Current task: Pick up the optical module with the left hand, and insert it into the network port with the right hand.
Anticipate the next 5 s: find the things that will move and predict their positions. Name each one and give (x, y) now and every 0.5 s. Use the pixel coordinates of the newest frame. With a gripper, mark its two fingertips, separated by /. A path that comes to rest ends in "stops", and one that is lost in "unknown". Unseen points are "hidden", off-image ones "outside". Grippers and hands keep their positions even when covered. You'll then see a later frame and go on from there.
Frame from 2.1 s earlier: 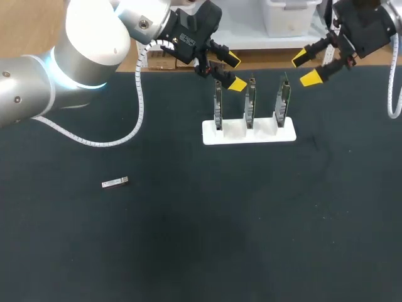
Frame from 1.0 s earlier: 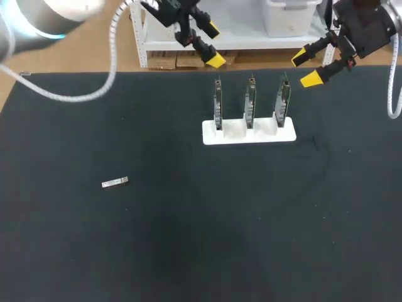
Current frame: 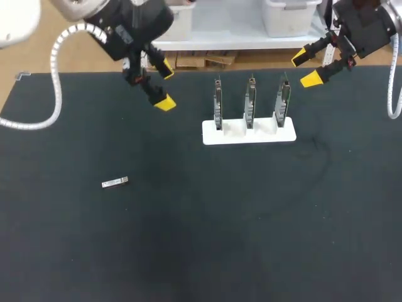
robot's left gripper: (169, 75)/(170, 105) (158, 86)/(161, 118) (171, 92)/(173, 124) (151, 122)/(156, 151) (116, 139)/(124, 169) (103, 156)/(105, 186) (102, 160)/(106, 188) (103, 157)/(106, 186) (105, 160)/(110, 189) (106, 171)/(114, 201) (101, 171)/(111, 200)

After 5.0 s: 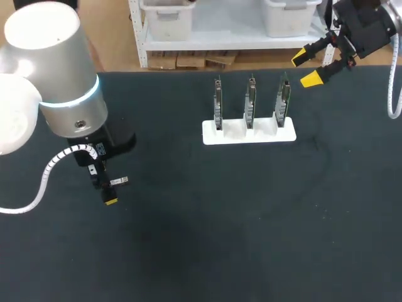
small silver optical module: (115, 182) (115, 182) (115, 182) (115, 182) (115, 182) (115, 182) (115, 183) (116, 182) (119, 166) (124, 137) (130, 108)
robot's left gripper: (101, 171)/(111, 200) (102, 169)/(111, 198) (108, 168)/(116, 196) (108, 173)/(116, 200) (105, 174)/(111, 203) (107, 176)/(112, 204) (106, 181)/(111, 201) (106, 191)/(107, 195) (100, 168)/(102, 172) (84, 146)/(86, 150) (105, 121)/(107, 125)

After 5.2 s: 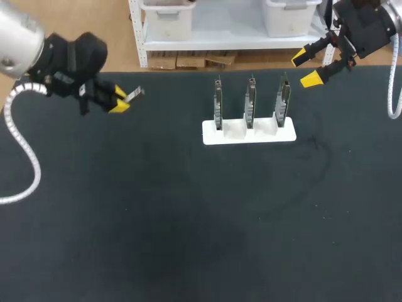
small silver optical module: (132, 96) (150, 67) (163, 52) (195, 41) (212, 34) (227, 36) (241, 38) (250, 38) (261, 39) (272, 40) (284, 41)
robot's left gripper: (123, 103)/(124, 108) (140, 72)/(141, 77) (155, 56)/(155, 62) (199, 39)/(198, 44) (203, 39)/(202, 44) (225, 42)/(225, 47) (240, 45)/(240, 50) (243, 42)/(243, 47) (262, 44)/(261, 49) (277, 41)/(276, 46) (287, 48)/(286, 52)

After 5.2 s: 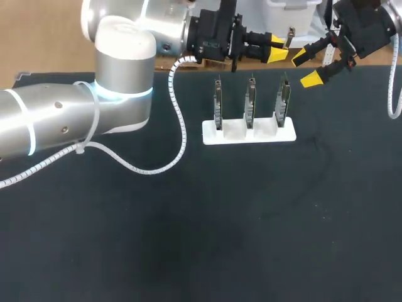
small silver optical module: (288, 41) (283, 40) (284, 35) (291, 39) (292, 43) (295, 45) (296, 48) (295, 52) (294, 56) stops
robot's left gripper: (286, 48)/(285, 53) (281, 47)/(281, 52) (282, 42)/(282, 47) (290, 48)/(290, 52) (290, 53)/(290, 57) (293, 53)/(294, 57) (295, 58)/(296, 61) (293, 62)/(294, 66) (291, 67)/(292, 69) stops

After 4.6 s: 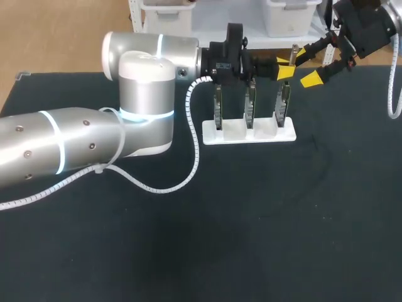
robot's right gripper: (302, 82)/(294, 64) (302, 82)/(294, 64) (302, 82)/(294, 64) (302, 82)/(294, 64) (302, 82)/(294, 64) (302, 82)/(294, 64) (302, 82)/(294, 64) (302, 82)/(294, 64) (302, 82)/(294, 64) (315, 72)/(310, 52) (309, 61)/(303, 40)

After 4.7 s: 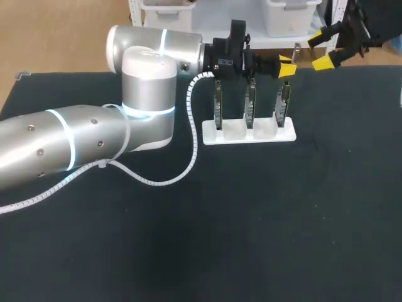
robot's left gripper: (294, 66)/(294, 68) (294, 66)/(294, 68) (294, 66)/(294, 68) (294, 66)/(294, 68) (294, 66)/(294, 68) (293, 63)/(295, 71) (294, 54)/(298, 75) (293, 50)/(298, 71) (284, 53)/(288, 75) (281, 50)/(286, 71) (277, 53)/(284, 73)
robot's right gripper: (314, 65)/(308, 45) (306, 62)/(299, 41) (300, 59)/(292, 39) (297, 60)/(288, 40) (293, 52)/(291, 46) (291, 51)/(290, 48) (292, 51)/(291, 47) (294, 51)/(292, 47) (294, 53)/(293, 50) (292, 55)/(291, 52) (291, 55)/(290, 52)

